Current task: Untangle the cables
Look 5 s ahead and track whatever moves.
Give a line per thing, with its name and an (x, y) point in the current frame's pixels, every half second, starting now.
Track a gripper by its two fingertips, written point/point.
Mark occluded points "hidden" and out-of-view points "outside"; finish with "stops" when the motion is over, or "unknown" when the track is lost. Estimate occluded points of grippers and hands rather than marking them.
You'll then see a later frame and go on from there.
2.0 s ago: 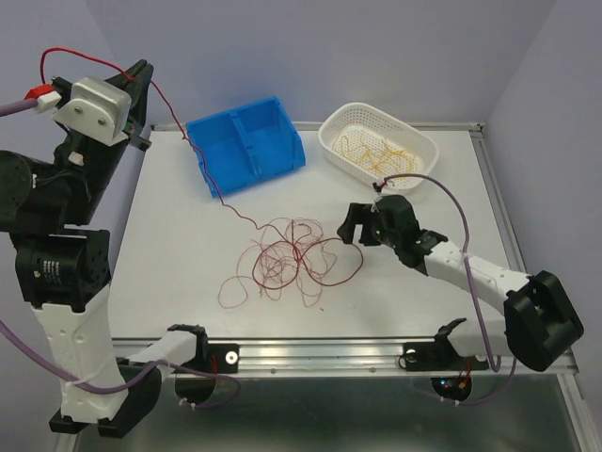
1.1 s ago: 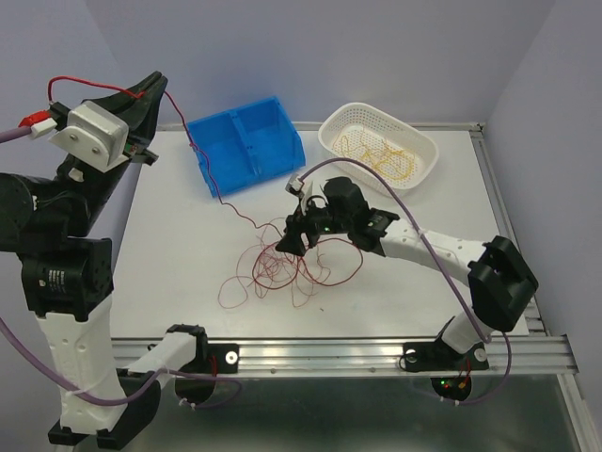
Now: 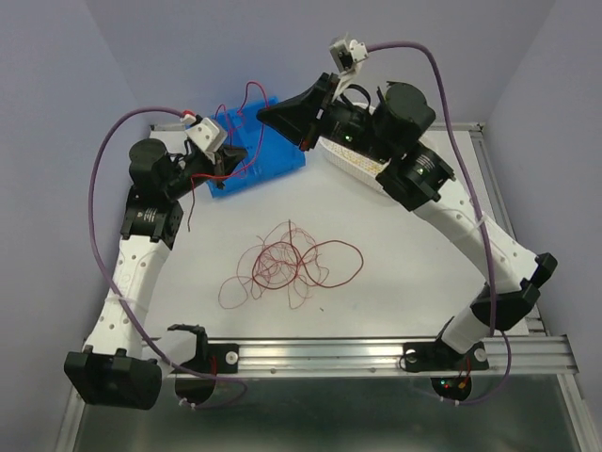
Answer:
thick kinked red cable: (232, 146) (234, 147) (226, 147) (232, 144) (230, 155) (223, 162) (226, 163) (240, 161) (244, 162) stops
robot's left gripper: (246, 150)/(246, 150) (244, 141)/(244, 141) (231, 111)/(231, 111) (219, 103)/(219, 103) (222, 128)/(222, 128) (202, 120)/(220, 123) (197, 117)/(217, 122) (204, 134)/(224, 142) (219, 145)/(239, 157) (246, 143)/(264, 155) (254, 151)/(258, 153)
robot's right gripper: (258, 110)/(258, 110) (246, 125)/(246, 125) (236, 121)/(236, 121) (251, 105)/(251, 105) (241, 144)/(241, 144) (229, 153)/(229, 153) (228, 158)/(240, 151) (224, 119)/(241, 108) (268, 137)/(286, 133) (322, 144)/(346, 145) (331, 161)/(355, 162)

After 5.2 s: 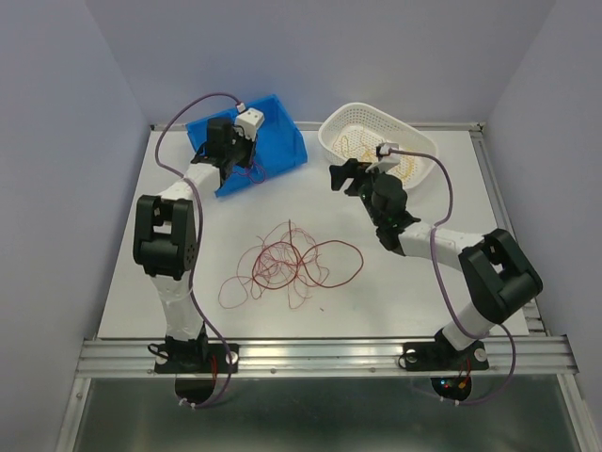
thick kinked red cable: (246, 167) (244, 165) (244, 163) (243, 164) (242, 166) (242, 169) (224, 159) (227, 165) stops
robot's left gripper: (254, 153)/(254, 153) (224, 148)/(224, 148) (222, 149)/(238, 156) (245, 164)/(261, 175) (258, 174)/(272, 184) (259, 175)/(259, 175) (224, 150)/(236, 154) (230, 152)/(243, 158) (231, 163)/(243, 169) (221, 134)/(237, 142) (222, 147)/(239, 156)
robot's right gripper: (332, 164)/(355, 165) (323, 175)/(345, 172) (313, 183)/(336, 179) (317, 181)/(340, 178) (320, 185)/(344, 181) (323, 183)/(346, 179) (319, 189)/(342, 184) (318, 189)/(341, 184) (313, 206)/(334, 199) (298, 234)/(312, 226) (305, 223)/(305, 223)

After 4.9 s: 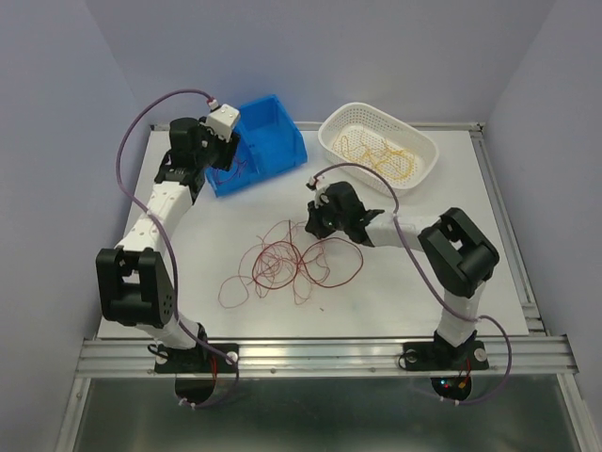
thick looped red cable: (303, 261) (315, 263) (315, 266) stops
thin red wire: (293, 255) (306, 237) (309, 245) (310, 246) (317, 252) (320, 254) (319, 252) (316, 211) (302, 169) (282, 149) (283, 148)
thin tangled red wires: (290, 264) (310, 253) (312, 260) (314, 261) (319, 264) stops
robot's left gripper: (219, 141)/(236, 151) (256, 165)/(270, 185) (276, 179)/(285, 204) (302, 201)/(304, 214) (304, 212)/(304, 212) (293, 207)/(296, 226) (272, 194)/(276, 214) (274, 197)/(278, 220) (276, 182)/(282, 207) (295, 175)/(304, 200) (294, 164)/(306, 188)
robot's right gripper: (305, 230)/(305, 230) (310, 204)/(310, 204) (309, 214)/(309, 214) (308, 216)/(308, 215) (309, 215)/(309, 215) (304, 237)/(317, 223) (305, 243)/(305, 243) (294, 186)/(294, 186) (292, 119)/(292, 119) (280, 111)/(280, 111) (279, 107)/(279, 107)

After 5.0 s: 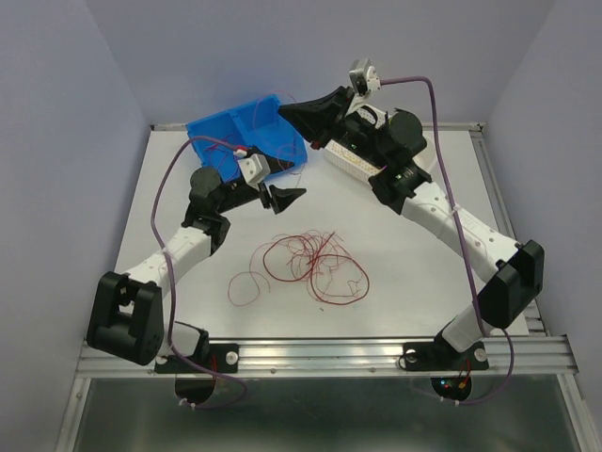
thin red wire: (283, 148) (281, 151) (287, 151) (284, 109) (272, 126) (269, 135) stops
robot's left gripper: (294, 163)/(306, 188) (300, 174)/(301, 176) (297, 145)/(297, 145) (293, 97)/(293, 97) (273, 118)/(273, 118) (261, 126)/(271, 133) (249, 126)/(264, 139) (250, 197)/(255, 220) (270, 224)/(271, 242) (274, 238)/(273, 247) (264, 232)/(264, 232)
robot's right gripper: (279, 106)/(279, 106) (275, 109)/(275, 109) (290, 136)/(309, 125) (318, 161)/(344, 158) (334, 168)/(360, 166) (331, 171)/(357, 170) (302, 202)/(324, 193) (293, 236)/(306, 227) (291, 235)/(303, 227) (295, 235)/(306, 227) (296, 232)/(309, 223)

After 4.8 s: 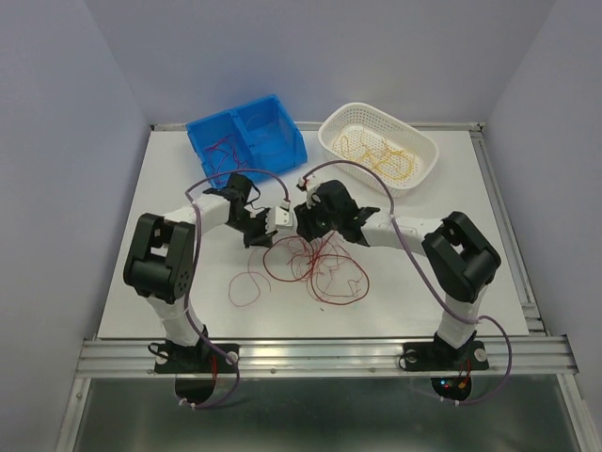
thick looped red cable: (316, 268) (317, 269) (318, 270) (327, 270) stops
thin red wire: (258, 272) (254, 242) (250, 209) (257, 166) (267, 127) (268, 104) (264, 85) (262, 66) (265, 107) (268, 134) (270, 135)
thin tangled red wires: (321, 266) (321, 266) (323, 267) (332, 266) stops
robot's left gripper: (272, 245)/(272, 245) (254, 205)/(254, 205) (236, 166)/(236, 166) (234, 115)/(234, 115) (259, 68)/(259, 68) (255, 42)/(255, 42) (246, 17)/(246, 17) outside (258, 41)/(258, 41) (251, 115)/(251, 115) (246, 91)/(246, 91)
robot's right gripper: (296, 232)/(307, 225) (293, 238)/(306, 226) (307, 242)/(307, 242) (322, 222)/(338, 216) (328, 212)/(346, 207) (330, 209)/(349, 205) (331, 209)/(350, 204) (331, 211)/(349, 206) (334, 211)/(353, 207) stops

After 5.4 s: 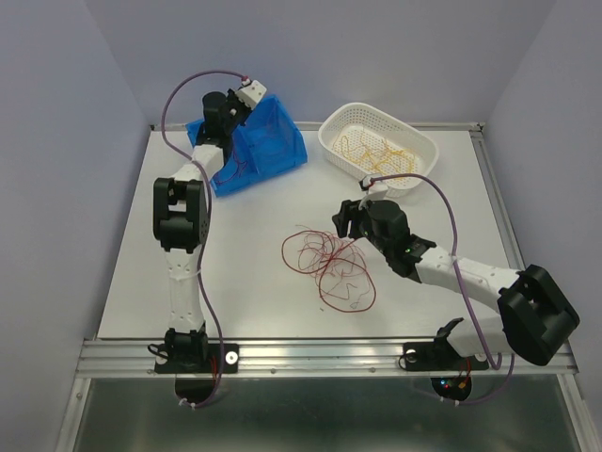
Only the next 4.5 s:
thin tangled red wires: (334, 266) (334, 266) (334, 266) (334, 266) (333, 266) (330, 260) (327, 255) stops
robot's left gripper: (247, 98)/(247, 98) (242, 105)/(257, 119) (235, 99)/(256, 124) (279, 185)/(289, 209) (278, 192)/(288, 215) (278, 187)/(288, 211) (292, 177)/(299, 204) (306, 188)/(310, 211) (299, 186)/(304, 212) (292, 176)/(300, 208)
robot's right gripper: (334, 215)/(352, 211) (334, 215)/(352, 211) (326, 231)/(345, 226) (327, 244)/(343, 239) (340, 240)/(341, 239) (327, 227)/(327, 227) (318, 208)/(318, 208) stops

